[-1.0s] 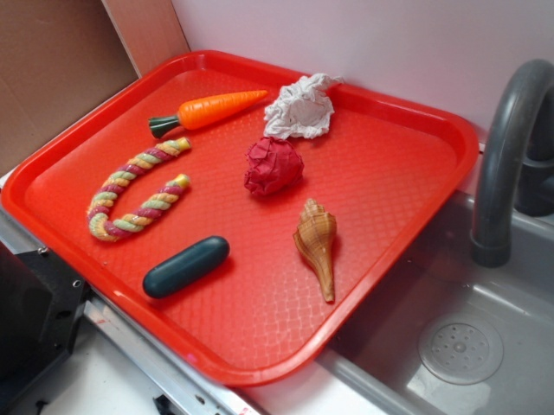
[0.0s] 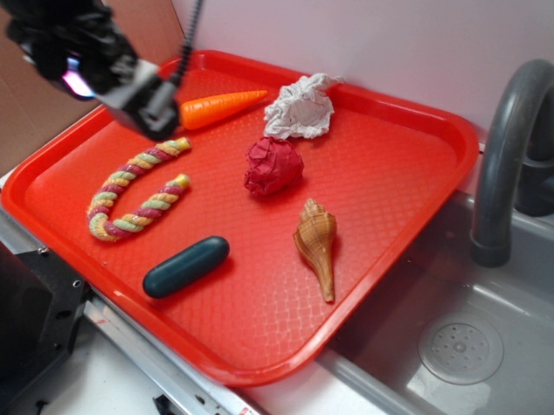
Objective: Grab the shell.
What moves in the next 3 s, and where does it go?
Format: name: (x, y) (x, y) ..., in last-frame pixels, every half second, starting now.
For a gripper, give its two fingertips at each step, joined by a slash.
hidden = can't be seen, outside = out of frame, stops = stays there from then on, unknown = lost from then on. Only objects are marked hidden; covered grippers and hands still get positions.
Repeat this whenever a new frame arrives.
tan spiral seashell: (317, 243) (317, 243) (317, 243) (325, 241) (333, 239) (345, 239) (345, 235)
robot's right gripper: (99, 100)/(153, 131) (206, 167)/(282, 197) (276, 219)/(355, 244) (302, 240)/(380, 257) (297, 229)/(374, 244) (324, 230)/(382, 240) (324, 224)/(374, 235)

